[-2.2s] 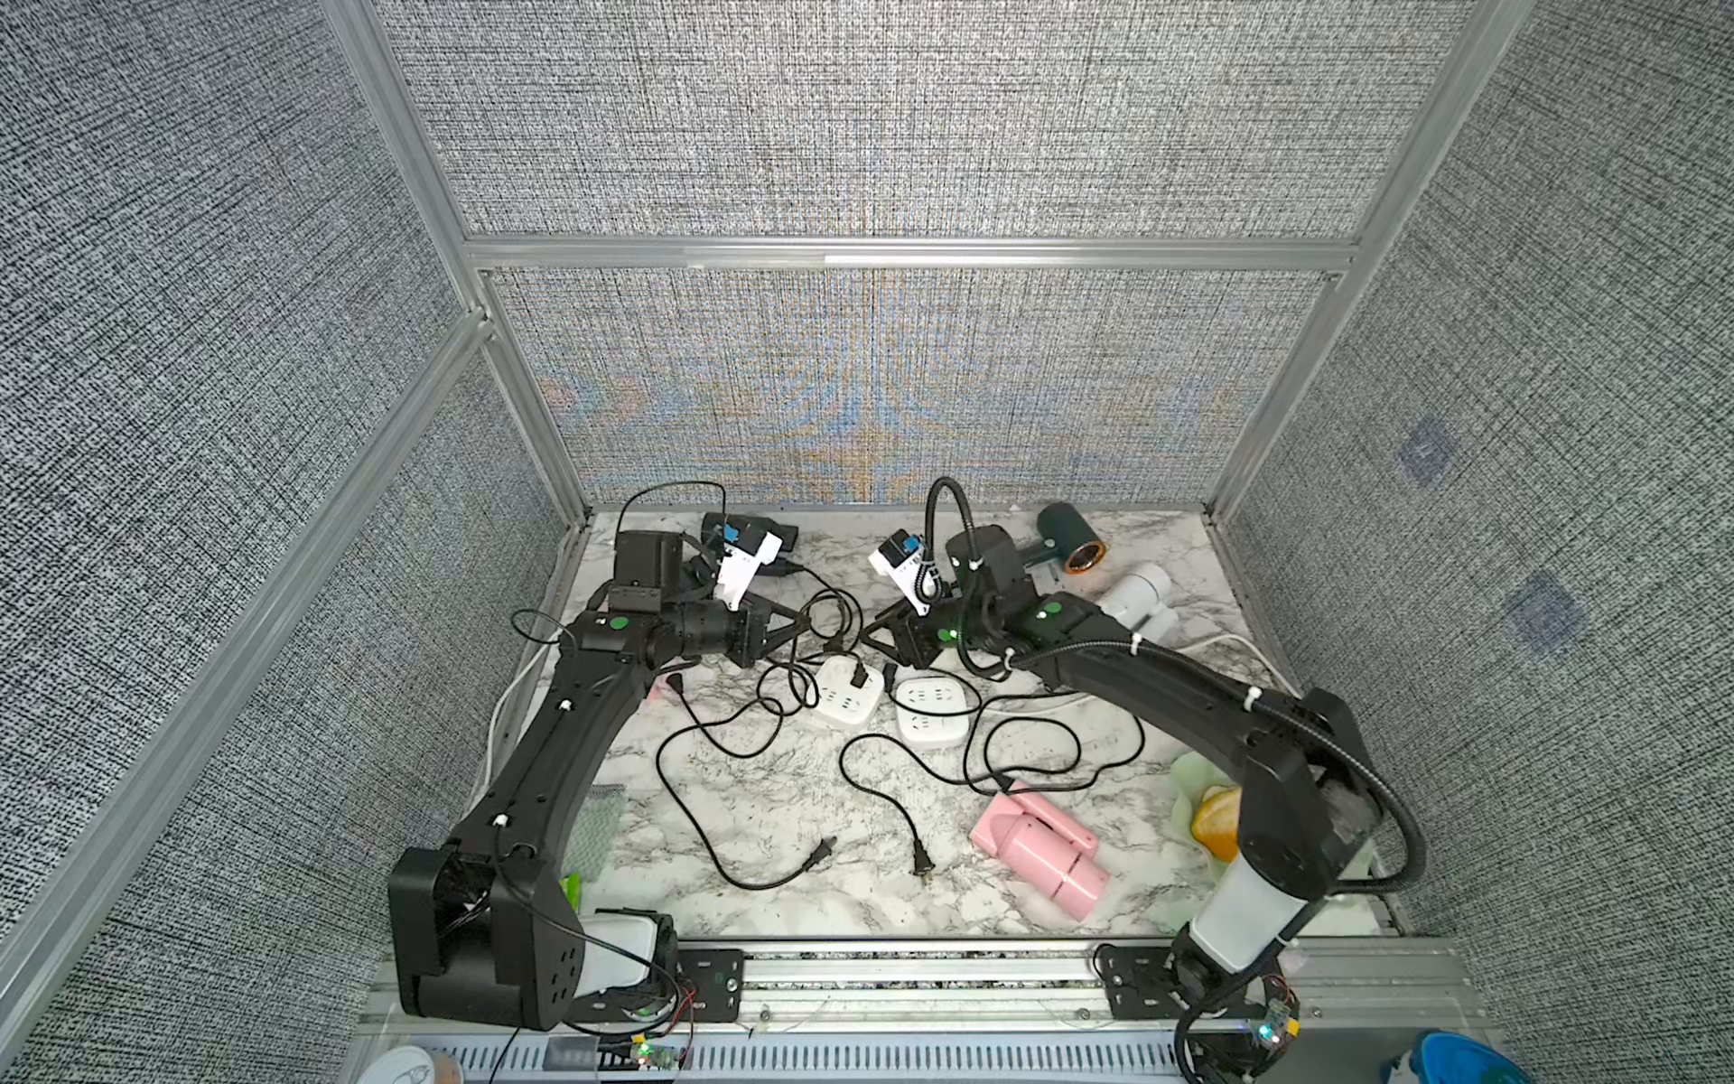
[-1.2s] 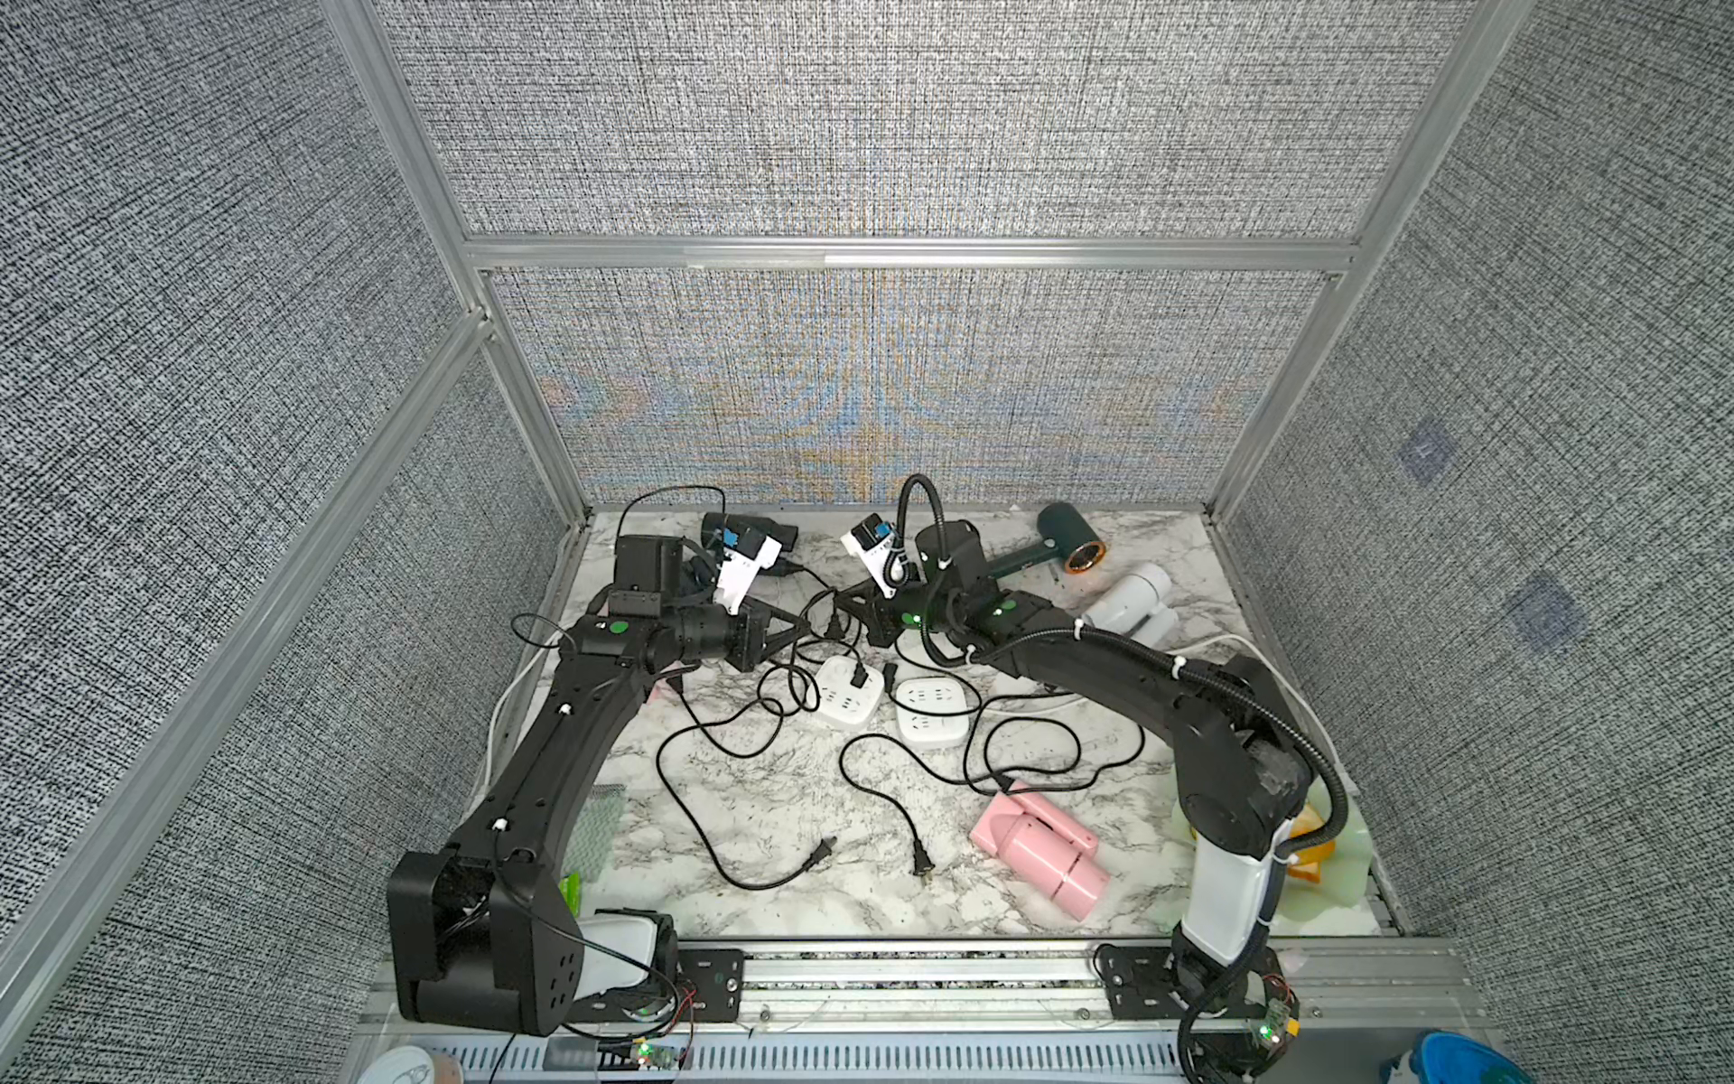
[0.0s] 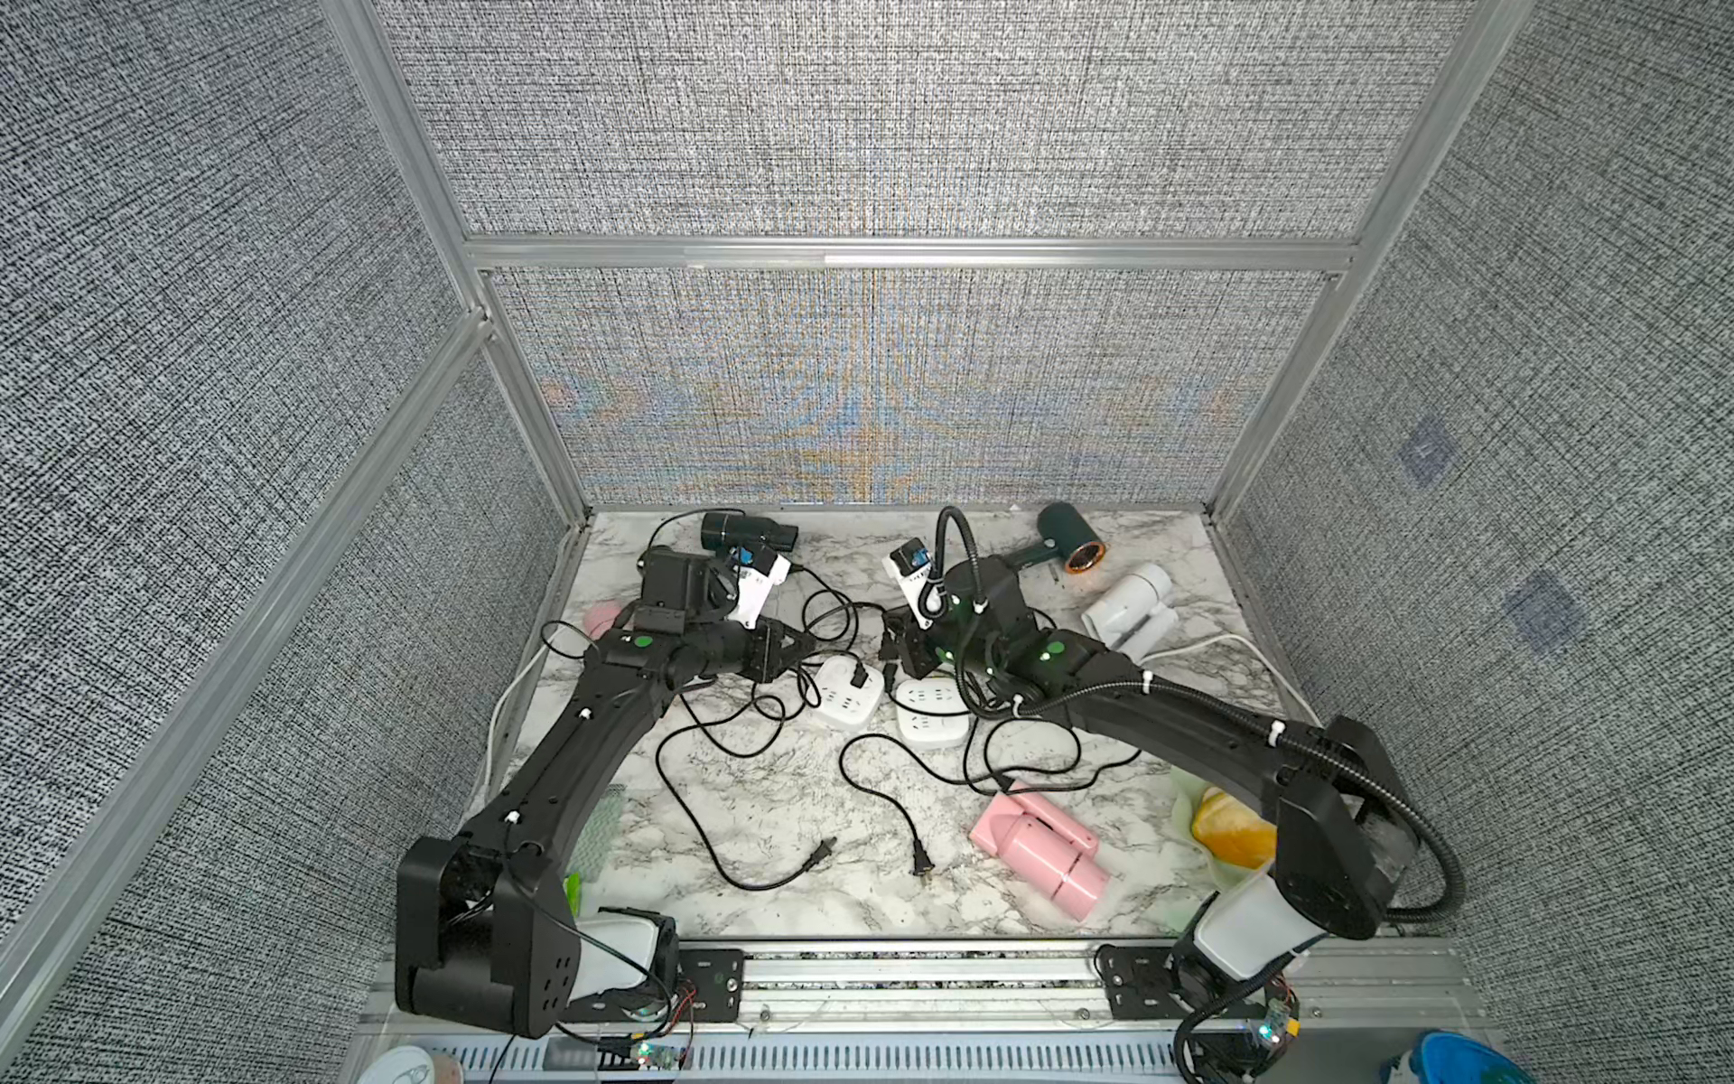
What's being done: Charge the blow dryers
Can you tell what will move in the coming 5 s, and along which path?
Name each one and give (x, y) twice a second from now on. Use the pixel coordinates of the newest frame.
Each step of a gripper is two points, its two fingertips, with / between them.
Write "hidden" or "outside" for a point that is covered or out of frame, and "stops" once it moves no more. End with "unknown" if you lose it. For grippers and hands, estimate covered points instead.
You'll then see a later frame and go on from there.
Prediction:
black plug of dark green dryer: (889, 664) (878, 672) (863, 679) (859, 693) (856, 702) (856, 702) (859, 695) stops
robot's left gripper: (804, 641)/(813, 644) (778, 640)/(809, 650) (808, 691)/(837, 702) (829, 654)/(861, 658) (842, 641)/(861, 642) (854, 639)/(855, 639) (836, 630)/(839, 629) (830, 624)/(833, 624) (833, 626)/(835, 625) (831, 622)/(842, 619) (813, 628)/(835, 622)
robot's right gripper: (886, 616)/(887, 616) (876, 642)/(876, 642) (862, 644)/(862, 644) (861, 659)/(861, 659) (860, 666)/(860, 666) (859, 665)/(859, 665) (858, 667)/(874, 659) (849, 668)/(868, 663) (845, 666)/(854, 664) stops

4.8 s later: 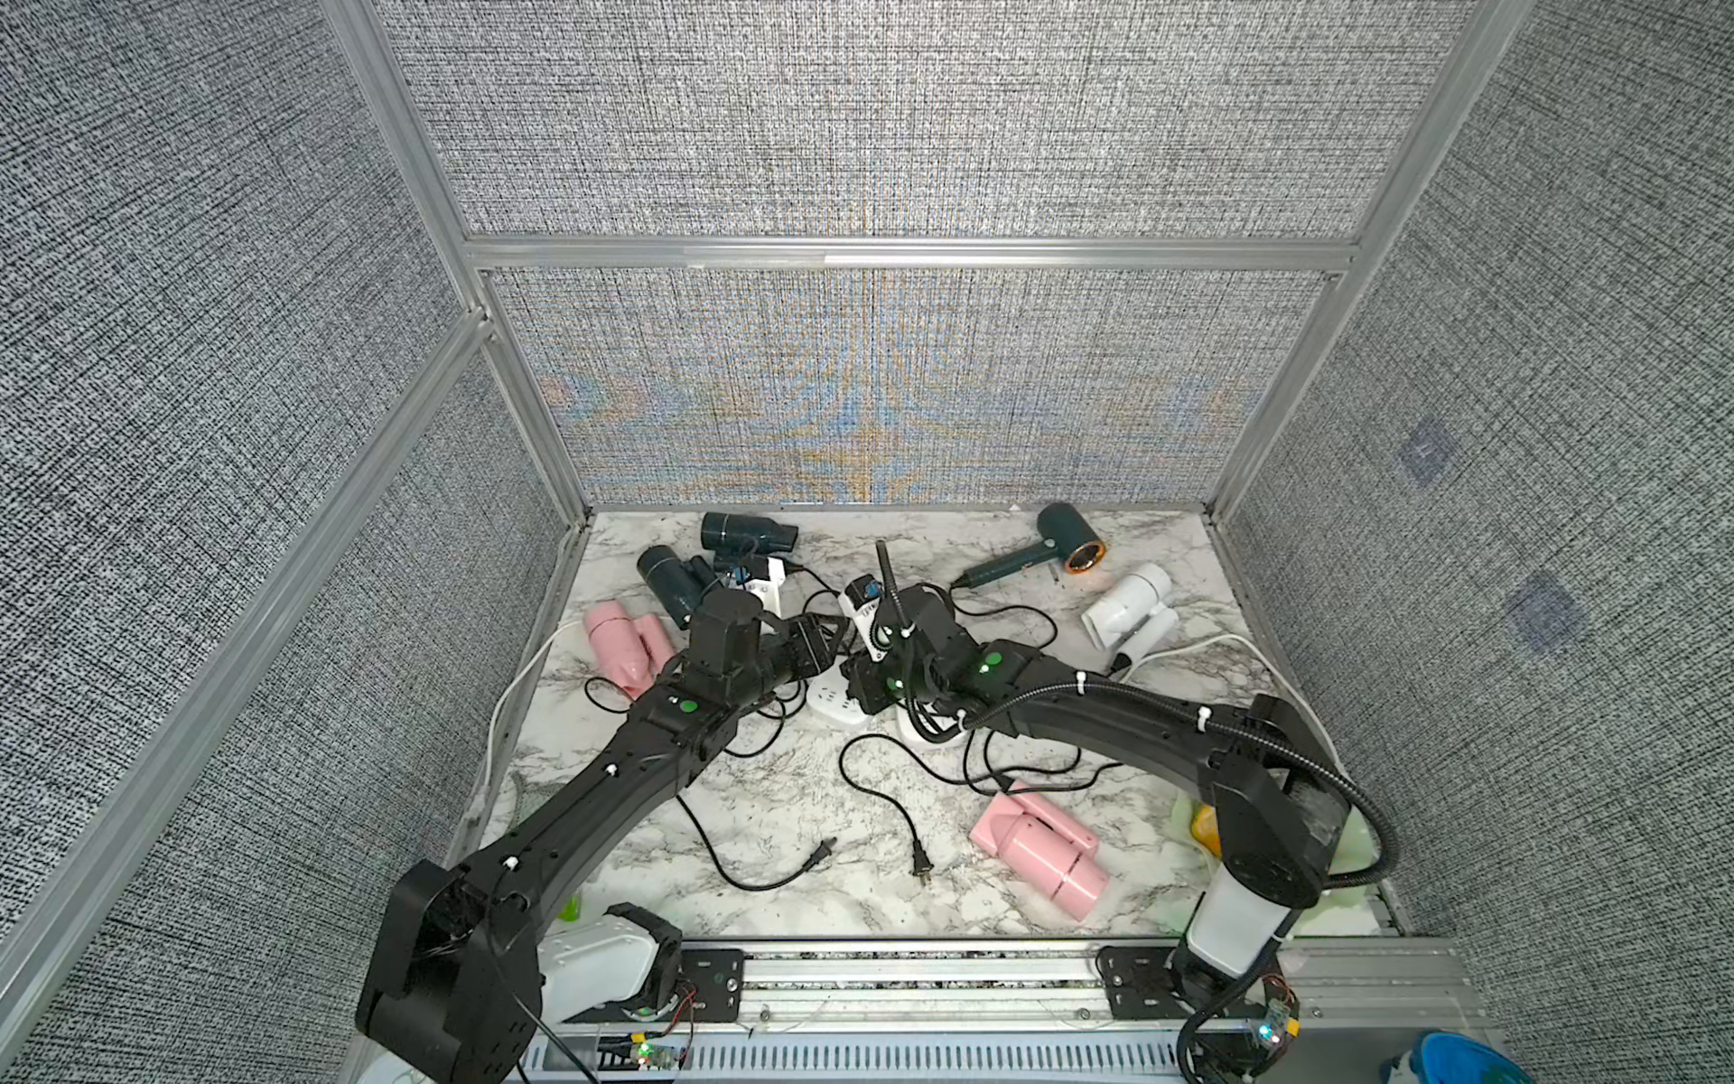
robot's left gripper: (821, 629)/(844, 622) (798, 633)/(821, 625) (791, 652)/(811, 644) (784, 658)/(805, 649) (781, 675)/(802, 664) (784, 679)/(803, 669) (800, 669)/(822, 662) (812, 661)/(832, 658) (819, 669)/(838, 666) stops

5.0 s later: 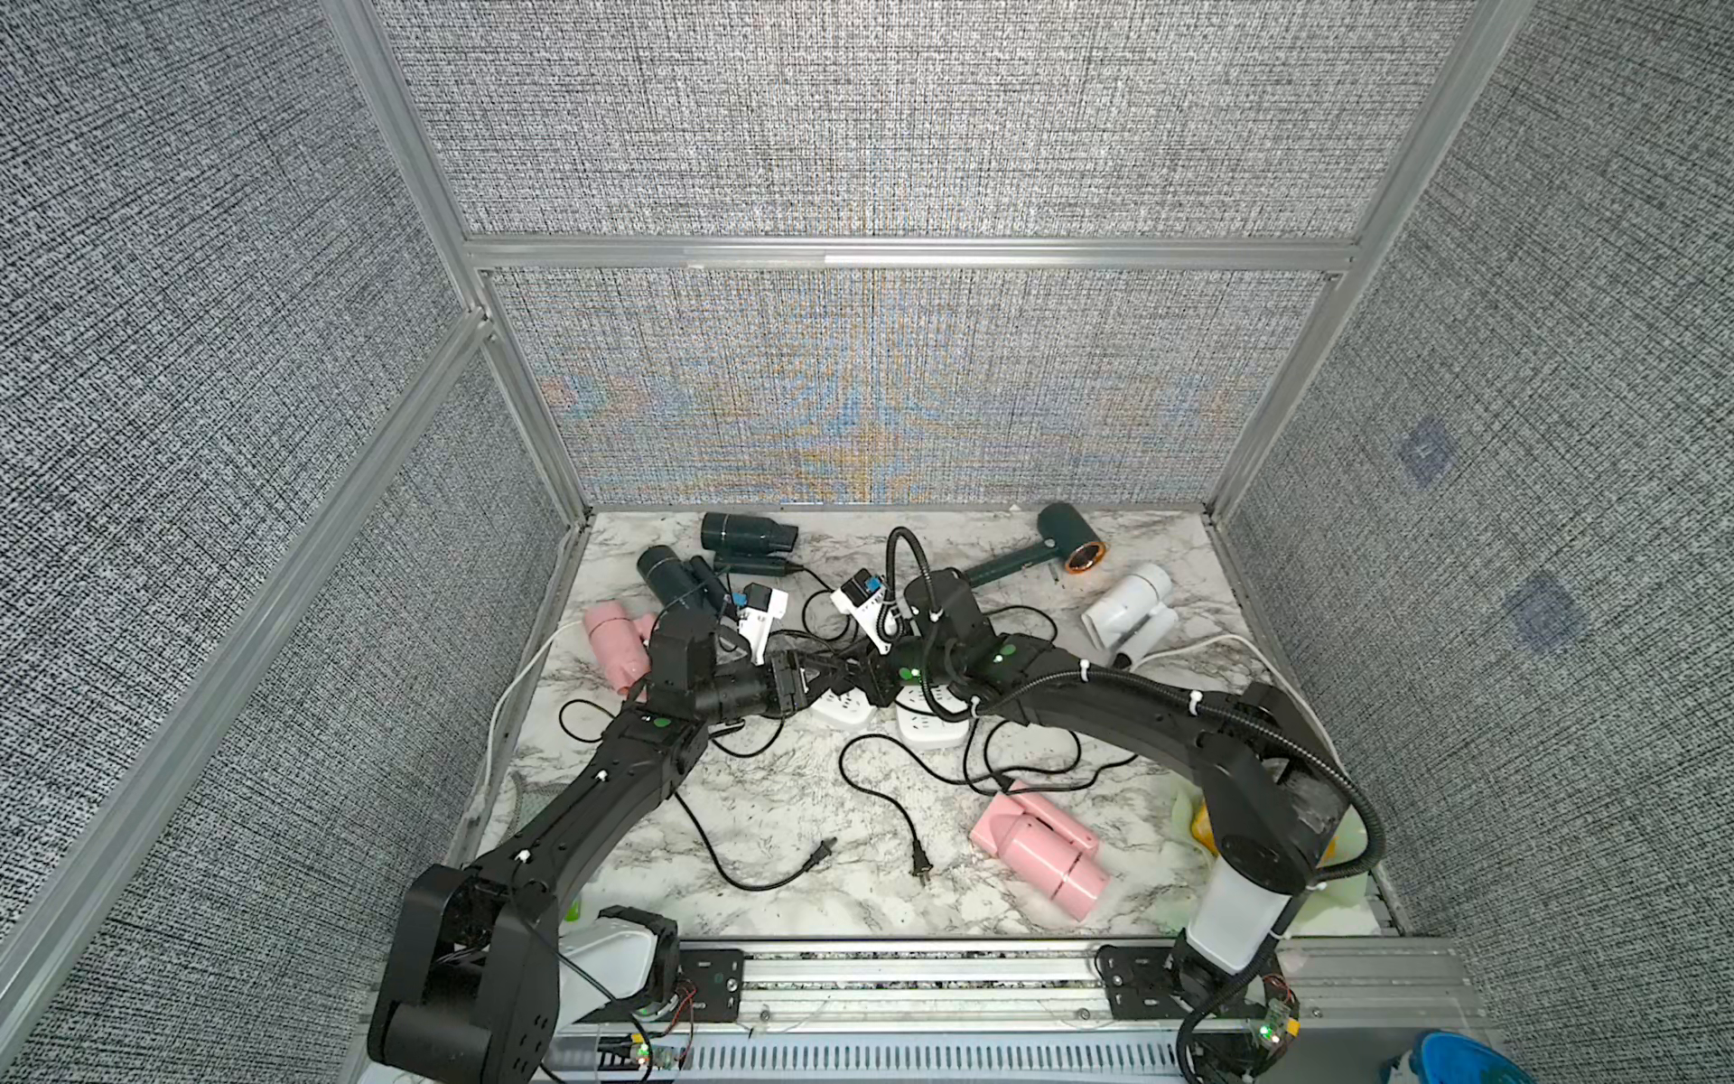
robot's left gripper: (830, 669)/(846, 667) (815, 658)/(835, 654) (819, 649)/(837, 646) (830, 650)/(832, 650) (826, 647)/(828, 647) (829, 645)/(832, 644) (821, 641)/(831, 639) (787, 666)/(816, 655) (779, 691)/(810, 675) stops

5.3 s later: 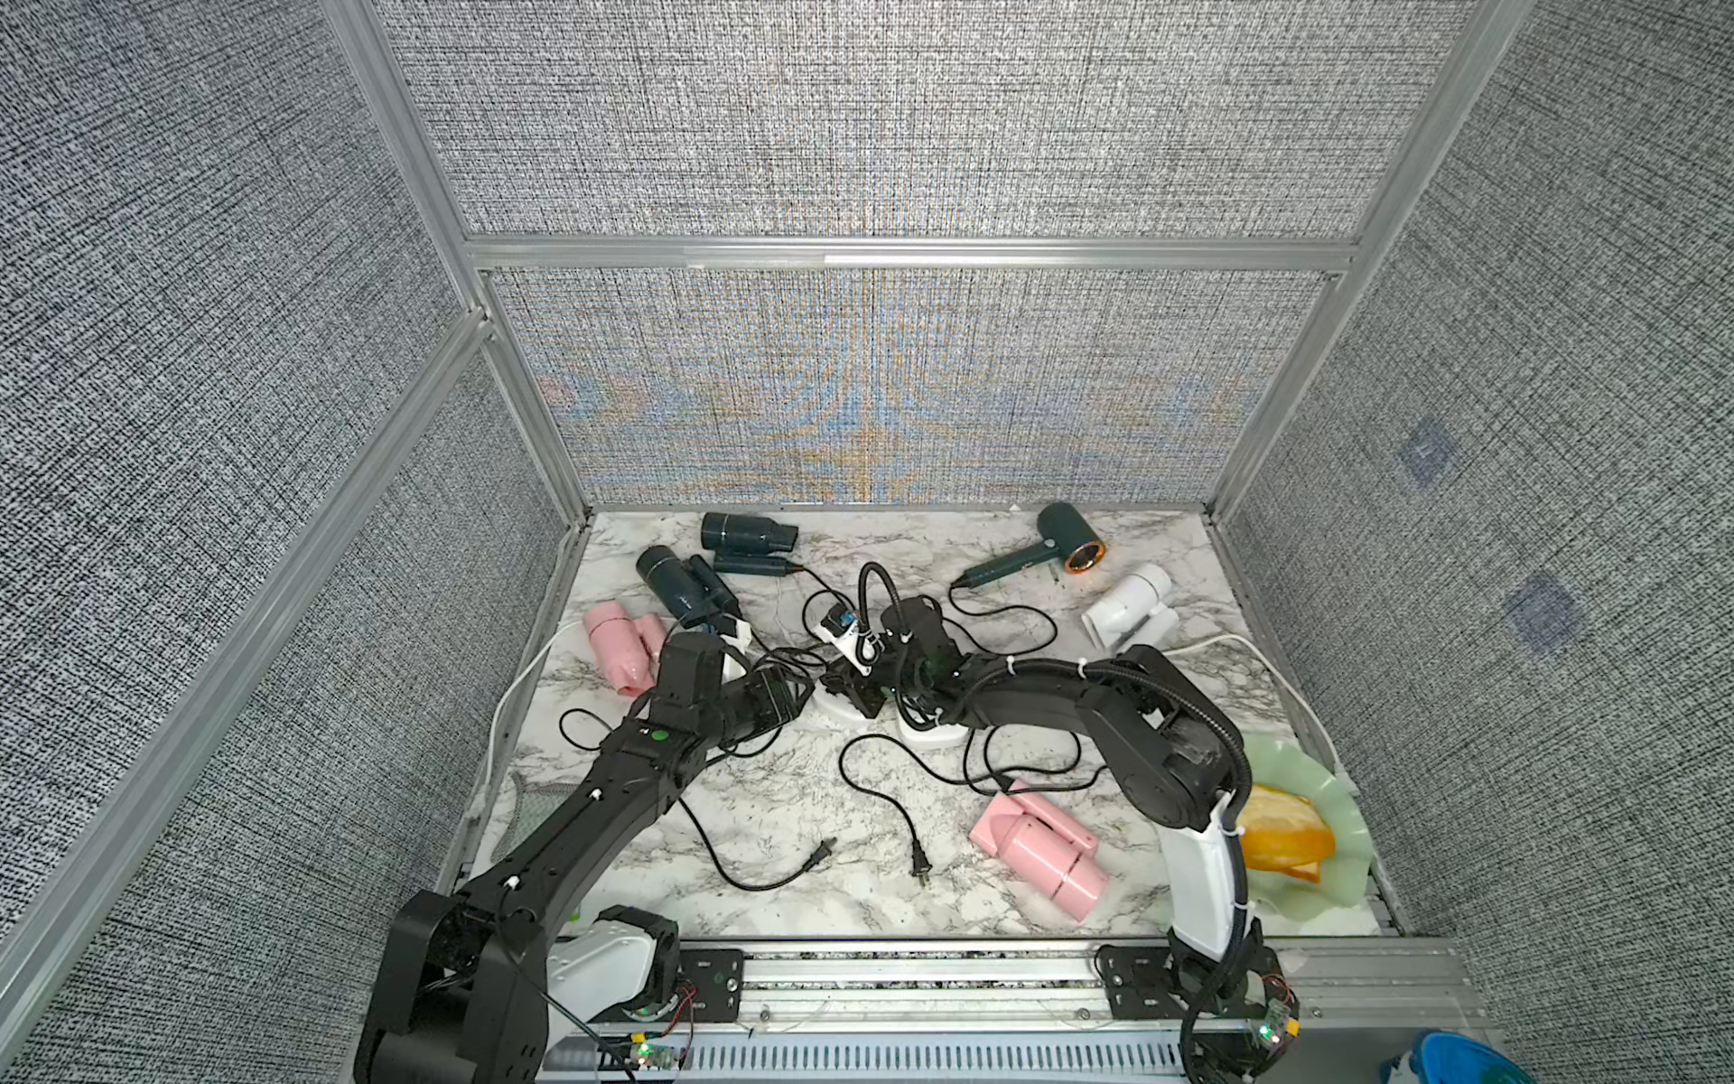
white power strip with black plugs: (851, 691) (853, 690) (855, 689) (857, 688) (859, 686) (864, 668) (856, 663) (841, 656) stops
black plug of dark green dryer: (837, 680) (839, 682) (841, 684) (843, 686) (845, 686) (849, 664) (839, 659) (822, 651) stops
robot's left gripper: (785, 699)/(812, 685) (796, 699)/(821, 688) (800, 696)/(822, 687) (799, 693)/(821, 685) (799, 698)/(820, 689) (773, 677)/(798, 668) (754, 689)/(780, 679) (753, 694)/(777, 684) (747, 703)/(772, 693) (762, 685)/(788, 679) (752, 679)/(777, 672)
robot's right gripper: (825, 676)/(830, 670) (832, 678)/(837, 672) (834, 680)/(839, 674) (836, 685)/(840, 679) (839, 686)/(844, 680) (842, 656)/(848, 651) (832, 657)/(838, 653) (804, 643)/(810, 639) (813, 664)/(837, 645) (846, 761)/(864, 732) (836, 849)/(850, 813)

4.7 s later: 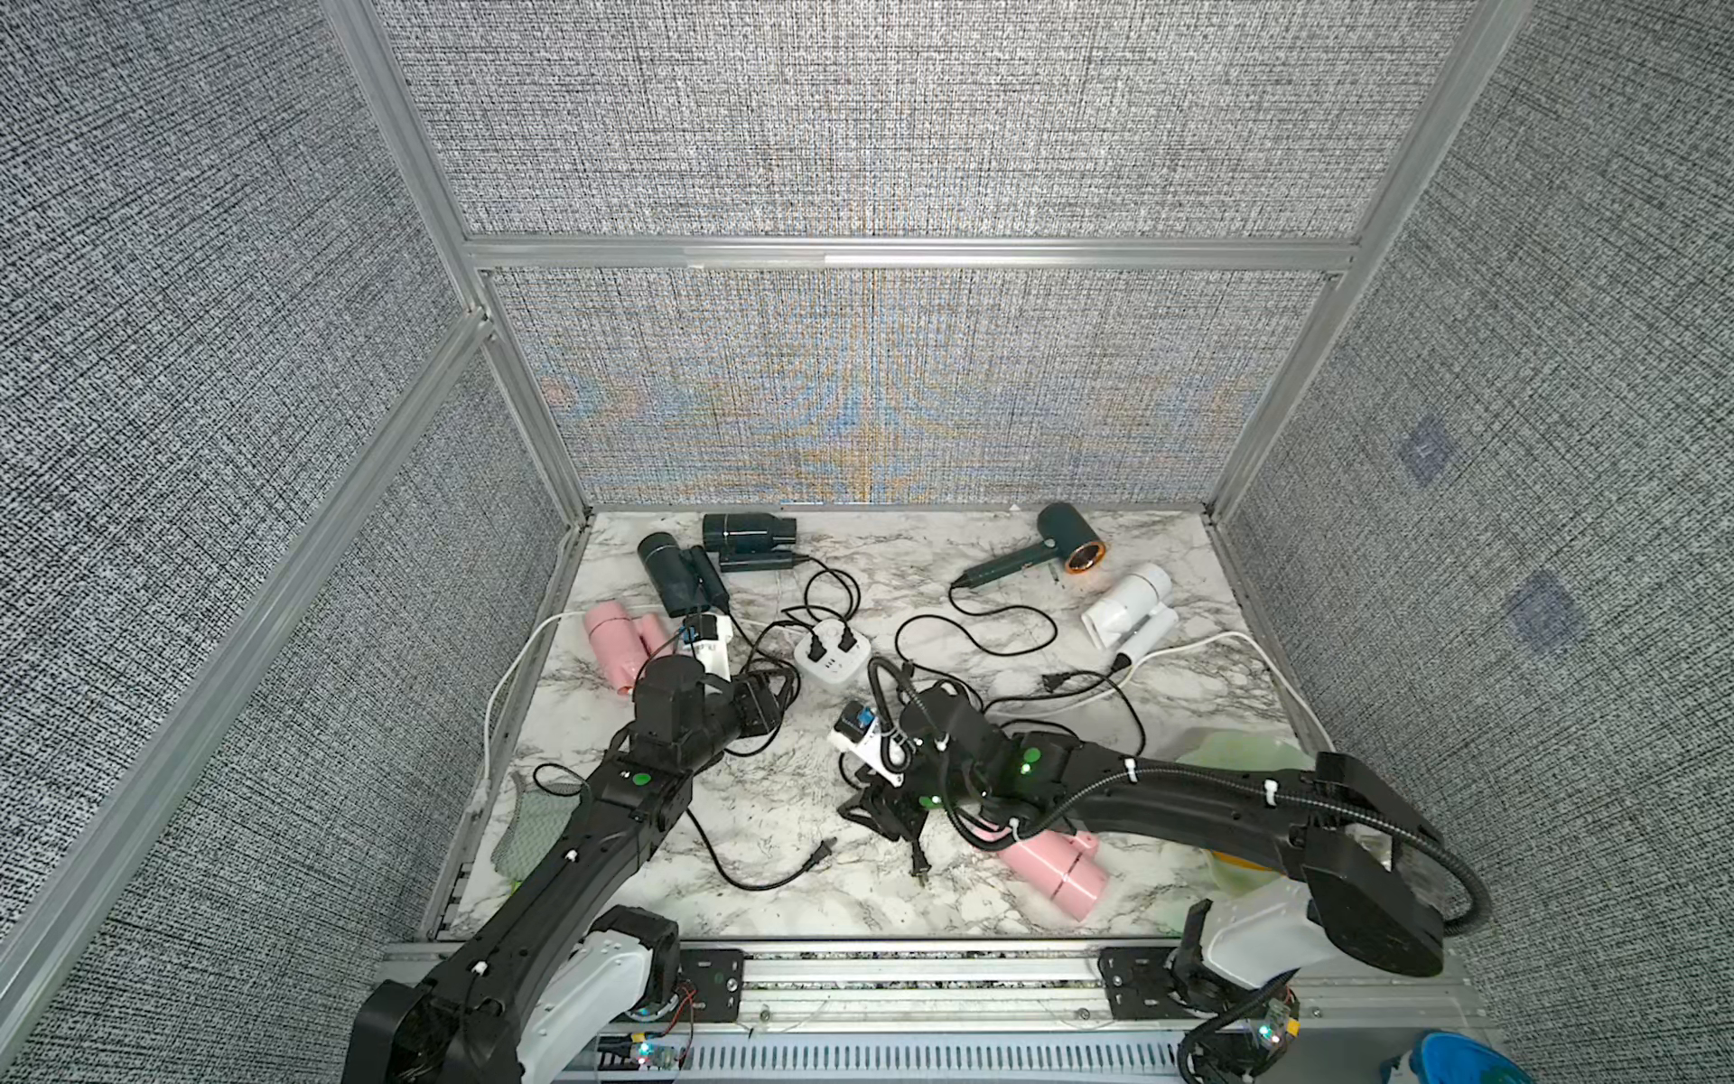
black plug of pink dryer: (818, 854) (818, 854) (818, 854) (818, 854) (821, 848) (821, 848) (821, 850) (823, 856) (828, 858) (832, 854) (862, 813)
robot's left gripper: (765, 678)/(791, 673) (746, 687)/(770, 678) (738, 699)/(760, 688) (738, 701)/(760, 690) (757, 706)/(778, 697) (759, 699)/(779, 690) (757, 700)/(778, 691) (756, 703)/(777, 693) (756, 703)/(777, 693) (752, 686)/(773, 676) (770, 693)/(790, 688)
robot's right gripper: (842, 811)/(858, 778) (830, 852)/(844, 816) (821, 858)/(834, 822) (822, 851)/(833, 821) (840, 838)/(850, 818) (845, 839)/(855, 815) (819, 853)/(829, 820) (817, 865)/(825, 830) (828, 864)/(832, 843) (831, 855)/(833, 844) (858, 819)/(863, 811)

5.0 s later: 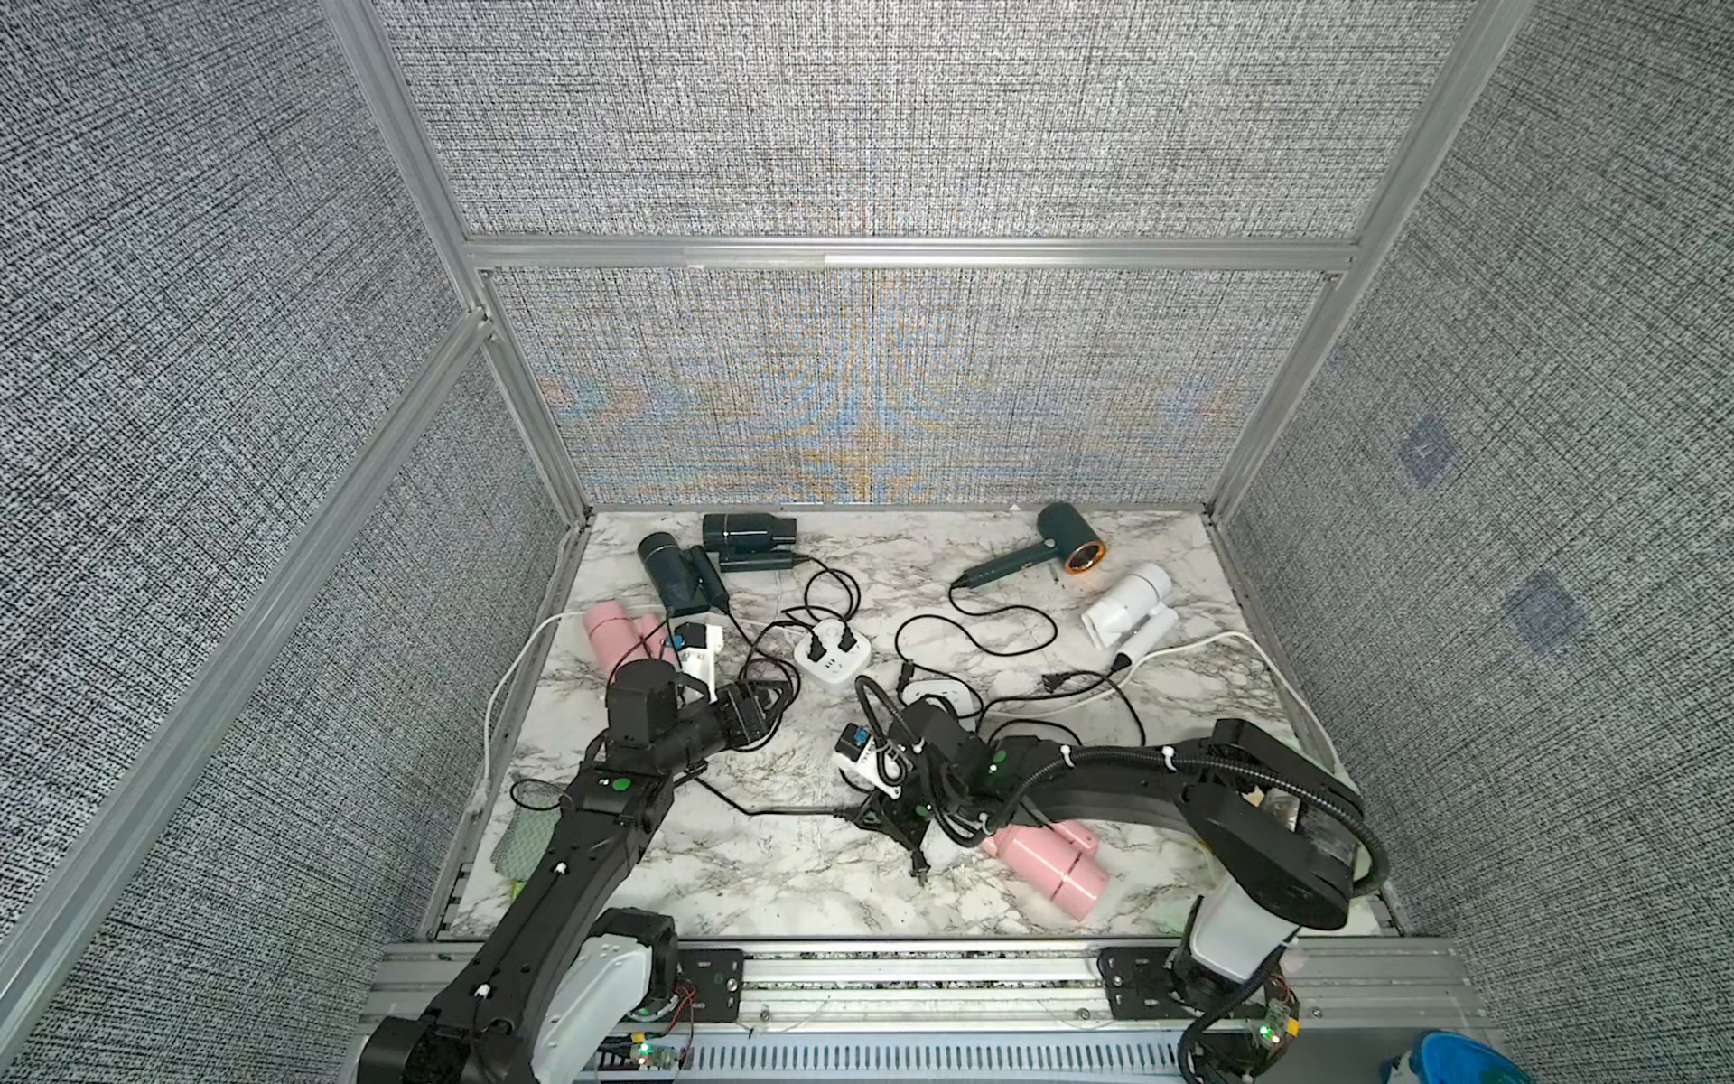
black plug of pink dryer: (862, 813) (862, 778) (860, 743) (865, 729) (867, 724) (863, 727) (858, 731) (856, 726) (828, 721) stops
robot's left gripper: (770, 693)/(790, 688) (813, 700)/(832, 701) (831, 725)/(849, 728) (845, 729)/(861, 730) (837, 720)/(856, 722) (834, 711)/(852, 712) (831, 707)/(839, 707) (832, 696)/(834, 696) (808, 688)/(811, 687) stops
robot's right gripper: (858, 820)/(863, 812) (860, 781)/(864, 776) (857, 751)/(862, 747) (860, 731)/(864, 727) (865, 728)/(870, 725) (867, 737)/(870, 733) (869, 750)/(872, 748) (865, 742)/(873, 736) (858, 740)/(878, 721) (830, 729)/(848, 712) (817, 736)/(834, 721)

